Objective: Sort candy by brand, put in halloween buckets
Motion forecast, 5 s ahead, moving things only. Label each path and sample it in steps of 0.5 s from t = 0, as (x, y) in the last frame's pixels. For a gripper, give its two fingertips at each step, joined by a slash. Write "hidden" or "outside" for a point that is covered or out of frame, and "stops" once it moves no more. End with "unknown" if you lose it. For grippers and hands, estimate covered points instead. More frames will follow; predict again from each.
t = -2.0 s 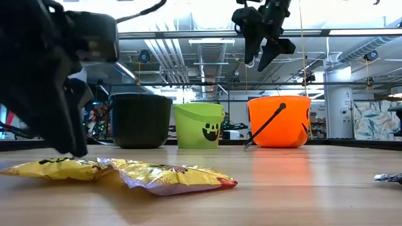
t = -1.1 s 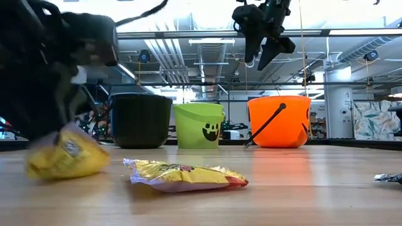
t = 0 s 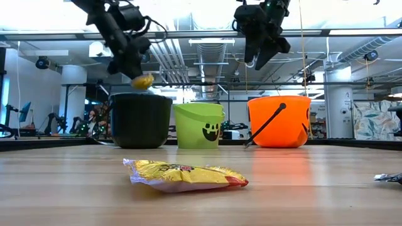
dark candy with silver edge: (391, 178) (391, 178) (391, 178) (391, 178) (390, 172) (387, 177) (349, 147) (258, 64) (269, 72) hidden hidden
robot's left gripper: (142, 83)/(143, 83) (142, 80)/(147, 75) (166, 17)/(168, 8) outside outside outside outside outside outside outside outside
robot's right gripper: (247, 63)/(256, 70) (261, 54)/(270, 65) outside/(350, 20) outside outside outside outside (264, 60)/(265, 61) (277, 71)/(278, 71) (274, 80)/(283, 82) (378, 14)/(377, 33)

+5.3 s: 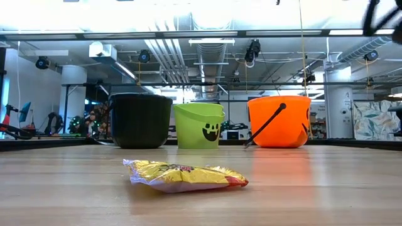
red wrapped candy: hidden hidden hidden (346, 74) (211, 56) (196, 78) hidden hidden hidden hidden hidden
robot's right gripper: outside outside outside (330, 69)/(331, 72) (202, 42)/(204, 43) (193, 86)/(198, 88) (194, 64)/(202, 69) (191, 49)/(198, 55) (194, 61)/(202, 66) stops

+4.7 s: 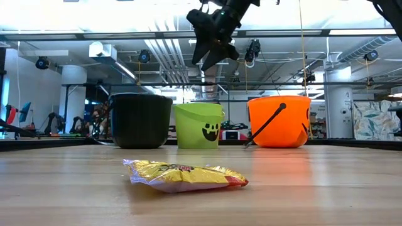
brown wrapped candy: hidden hidden hidden hidden hidden hidden hidden hidden hidden (154, 18) (184, 35)
robot's left gripper: outside outside outside outside outside outside outside outside (130, 29)/(130, 29) (150, 20)/(150, 20) (157, 20)/(158, 20)
robot's right gripper: (194, 64)/(202, 70) (194, 63)/(202, 70) (194, 63)/(202, 69) (196, 62)/(204, 70) (207, 60)/(215, 69) (207, 53)/(216, 62) (207, 52)/(216, 61) (216, 32)/(226, 45) outside/(172, 23) (158, 1)/(170, 24) (163, 11)/(164, 13)

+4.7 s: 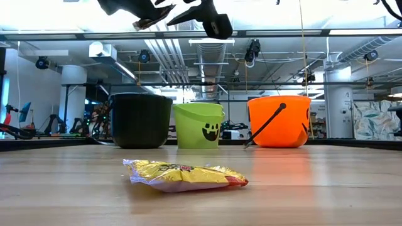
brown wrapped candy: (154, 18) (204, 47) (253, 77) hidden hidden hidden hidden hidden hidden hidden hidden
robot's left gripper: (156, 20)/(156, 19) (155, 23)/(156, 19) (132, 34)/(136, 22) (117, 39)/(122, 24) outside outside outside outside outside outside outside
robot's right gripper: (159, 4)/(169, 22) (165, 14)/(166, 15) (247, 68)/(247, 68) (276, 91)/(281, 91) (259, 87)/(269, 87) (245, 83)/(256, 85) (244, 82)/(255, 84) (243, 82)/(254, 84) (241, 79)/(252, 81) (189, 12)/(195, 28) outside

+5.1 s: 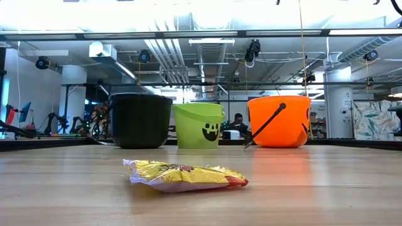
robot's left gripper: outside outside outside outside outside outside (116, 39)/(102, 15) (165, 135)/(165, 119) (152, 194)/(155, 194) (155, 137)/(156, 135) (144, 146)/(156, 137)
robot's right gripper: outside outside outside outside/(190, 0) (268, 90)/(271, 90) (262, 78)/(274, 81) (260, 32)/(276, 42) (276, 29)/(287, 40) (294, 41)/(298, 49) (294, 40)/(297, 48) (289, 35)/(291, 45)

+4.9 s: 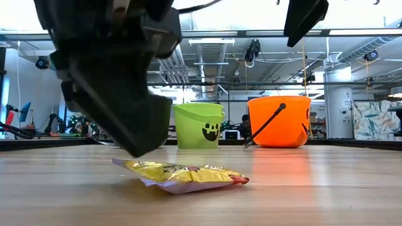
yellow candy packet: (182, 176) (186, 177) (190, 175) (183, 169) (173, 157) (160, 156) (161, 165) (162, 164) (162, 163) (186, 157) (208, 52)
robot's left gripper: (141, 149)/(149, 143) (144, 168)/(159, 163) (139, 202)/(148, 207) (124, 198)/(124, 198) (136, 141)/(136, 141) (131, 130)/(131, 130) (129, 136)/(131, 137) (125, 171)/(126, 172) (131, 175)/(132, 175) (142, 151)/(144, 149) (160, 3)/outside
robot's right gripper: (288, 35)/(291, 46) (288, 35)/(290, 45) (288, 34)/(290, 45) (289, 30)/(289, 44) (250, 44)/(256, 83) (217, 129)/(234, 158) (194, 131)/(214, 161) (177, 132)/(199, 170) (175, 133)/(189, 160) (195, 155)/(195, 155) (223, 59)/(223, 60)

